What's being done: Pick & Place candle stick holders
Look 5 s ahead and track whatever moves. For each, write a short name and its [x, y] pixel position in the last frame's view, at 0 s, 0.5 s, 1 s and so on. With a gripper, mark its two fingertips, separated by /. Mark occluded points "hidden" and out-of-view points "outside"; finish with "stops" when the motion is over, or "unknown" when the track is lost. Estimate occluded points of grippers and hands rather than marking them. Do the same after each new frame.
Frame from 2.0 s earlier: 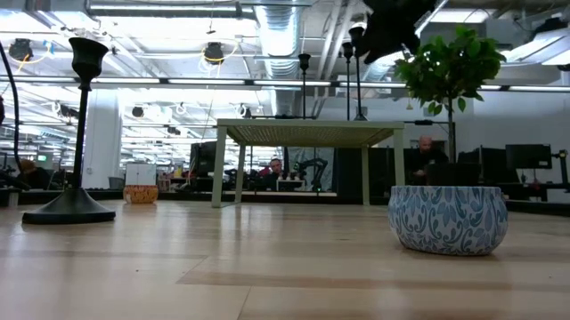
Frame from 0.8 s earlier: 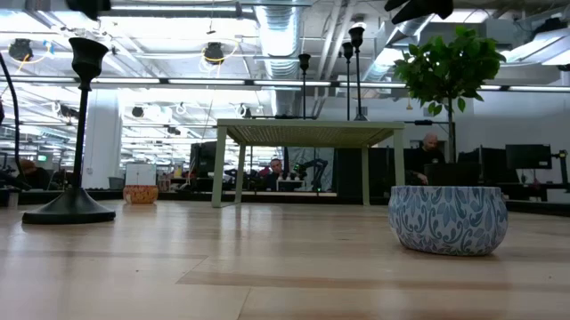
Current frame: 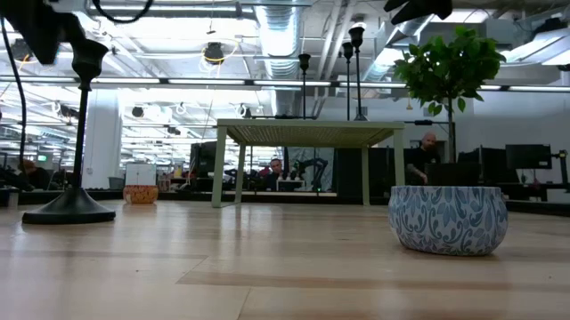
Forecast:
black candlestick holder: [77, 135] [77, 135] [81, 137] [86, 138] [115, 122] [169, 88] [258, 30] [293, 47] [306, 78] [309, 86] [315, 83]
robot's left gripper: [56, 64]/[28, 29] [71, 102]/[47, 75] [93, 121]/[74, 94] [113, 125]/[100, 106] [120, 107]/[119, 105] [193, 39]/[194, 37] outside [294, 42]/[295, 41] [300, 57]/[301, 56] [303, 63]/[305, 62] [304, 64]/[307, 61]
robot's right gripper: [384, 12]/[391, 24] [384, 11]/[390, 23] [384, 11]/[390, 23] [384, 10]/[389, 22] [384, 11]/[389, 21] outside outside outside outside stops

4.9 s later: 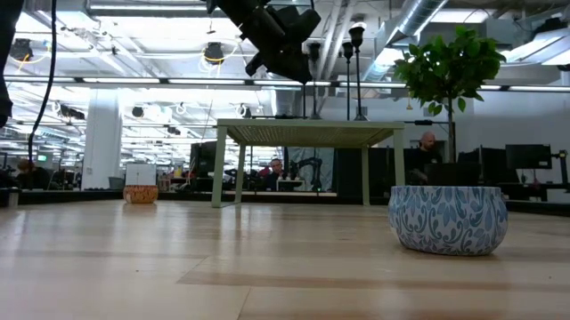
robot's left gripper: [304, 64]/[307, 62] [279, 45]/[281, 45] [280, 79]/[281, 79] [283, 99]/[283, 99] [286, 112]/[286, 112] [287, 117]/[287, 117] [287, 116]/[287, 116] [289, 118]/[289, 118] [290, 123]/[290, 123] [294, 125]/[294, 125] [296, 123]/[296, 123]

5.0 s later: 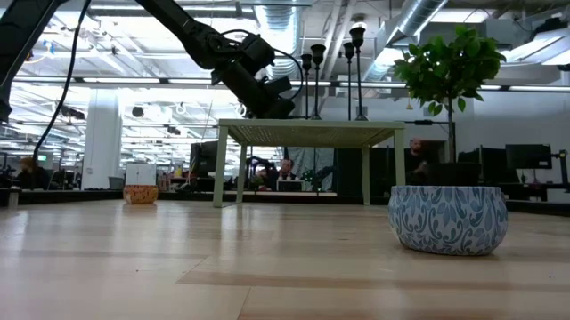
robot's left gripper: [296, 123]/[296, 123] [299, 121]/[299, 121] [279, 97]/[279, 97] [204, 75]/[208, 74] [173, 109]/[185, 106] [163, 140]/[181, 139] [148, 157]/[166, 156] [148, 177]/[168, 177] [150, 189]/[169, 189] [147, 195]/[166, 195] [150, 197]/[166, 196]

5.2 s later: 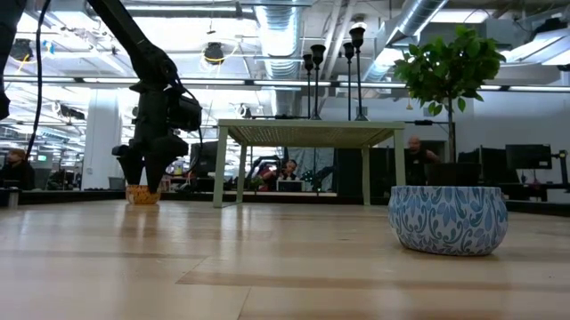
small orange patterned candle holder: [143, 194] [149, 183] [167, 150] [195, 124] [223, 124] [251, 125] hidden hidden hidden hidden hidden
robot's left gripper: [150, 196]/[166, 195] [153, 188]/[169, 186] [162, 151]/[181, 143] [193, 112]/[211, 100] [233, 107]/[250, 94] [257, 114]/[273, 102] [259, 119]/[276, 109] [260, 118]/[277, 107] [249, 84]/[263, 72] [238, 99]/[239, 99] [252, 115]/[252, 114]

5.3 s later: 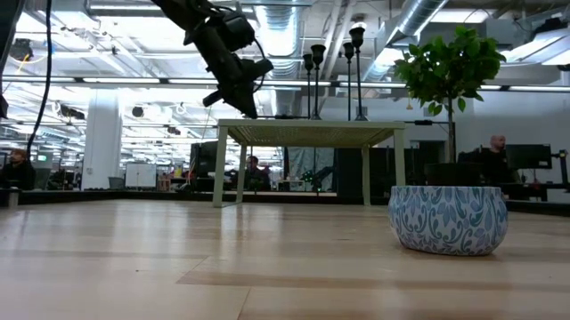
robot's left gripper: [258, 111]/[258, 111] [252, 104]/[253, 104] [249, 117]/[249, 117] [262, 118]/[262, 118] [269, 125]/[269, 125] [265, 115]/[265, 115] [265, 116]/[265, 116] [264, 122]/[264, 122] [272, 122]/[272, 122] [276, 119]/[276, 119] [245, 45]/[246, 44]
robot's right gripper: outside outside outside outside outside outside outside outside outside outside [458, 46]/[462, 50]

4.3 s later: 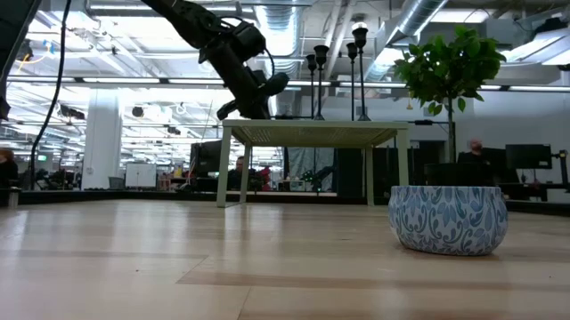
robot's left gripper: [275, 118]/[275, 118] [263, 76]/[264, 76] [224, 31]/[230, 24] [222, 31]/[231, 16] stops
robot's right gripper: outside outside [468, 87]/[477, 87] [472, 145]/[484, 146] [470, 180]/[484, 180] [476, 193]/[490, 193] [482, 201]/[495, 200] [484, 200]/[494, 200] [480, 191]/[490, 192] [465, 176]/[479, 179] [450, 183]/[468, 184]

